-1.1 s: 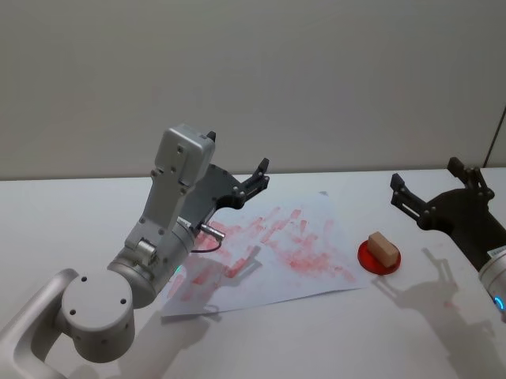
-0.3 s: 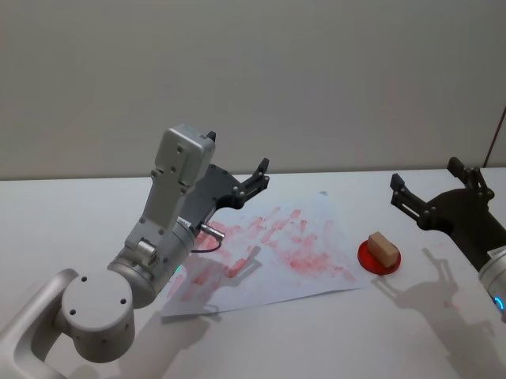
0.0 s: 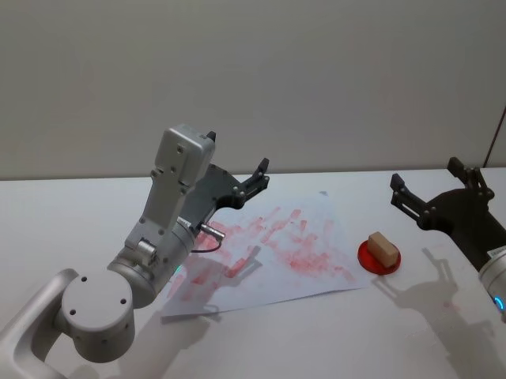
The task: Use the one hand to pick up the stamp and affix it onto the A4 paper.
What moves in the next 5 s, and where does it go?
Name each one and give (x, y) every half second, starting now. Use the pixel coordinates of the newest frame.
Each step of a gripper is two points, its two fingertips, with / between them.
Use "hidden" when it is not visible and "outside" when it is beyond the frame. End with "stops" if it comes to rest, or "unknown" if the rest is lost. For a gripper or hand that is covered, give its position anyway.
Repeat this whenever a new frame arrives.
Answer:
wooden stamp: (383, 249) (383, 249) (383, 249) (383, 249) (383, 249) (383, 249) (383, 249) (379, 245) (374, 239) (351, 217) (313, 211)
robot's right gripper: (395, 181)/(448, 165) (401, 193)/(455, 177) (405, 220)/(456, 205) (387, 237)/(434, 221) (368, 251)/(411, 232) (359, 262)/(400, 242) (362, 262)/(391, 248) (372, 259)/(382, 254) (371, 253)/(380, 248) (347, 222)/(356, 216) (303, 216)/(311, 209)

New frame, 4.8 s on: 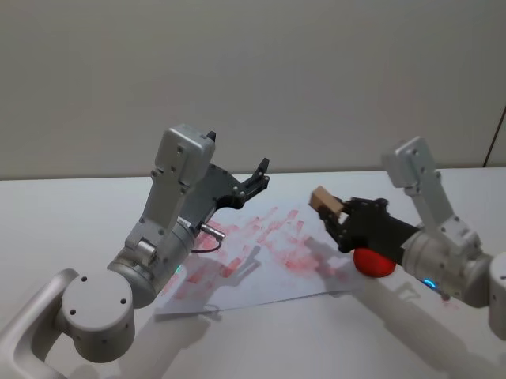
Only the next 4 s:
wooden stamp: (327, 204) (293, 222) (289, 258) (303, 238) (316, 218) (336, 205) (385, 222) (393, 237) (386, 249)
robot's right gripper: (320, 212)/(328, 205) (290, 232)/(298, 225) (286, 266)/(293, 259) (287, 272)/(294, 265) (294, 241)/(301, 234) (336, 208)/(345, 201) (387, 230)/(397, 224) (390, 246)/(399, 241) (382, 252)/(391, 247)

